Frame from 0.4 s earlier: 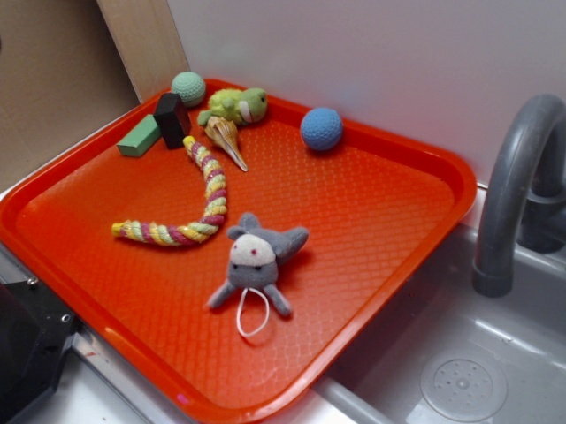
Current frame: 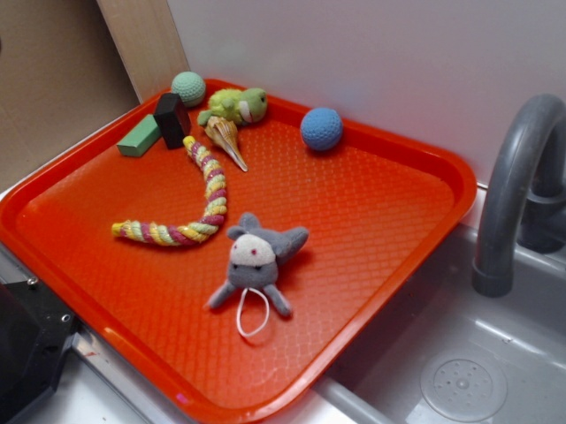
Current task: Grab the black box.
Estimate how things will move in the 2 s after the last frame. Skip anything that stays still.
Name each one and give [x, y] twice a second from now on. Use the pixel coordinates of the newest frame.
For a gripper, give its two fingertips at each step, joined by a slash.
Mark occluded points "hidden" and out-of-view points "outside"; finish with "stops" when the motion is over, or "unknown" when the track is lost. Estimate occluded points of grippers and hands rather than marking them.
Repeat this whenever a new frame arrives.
tan spiral seashell: [225, 139] [225, 139] [225, 139] [231, 141] [237, 142]
robot's right gripper: outside/[9, 48] [74, 84]/[130, 92] [106, 103]/[160, 94] [146, 116]/[196, 108] [167, 124]/[209, 121]

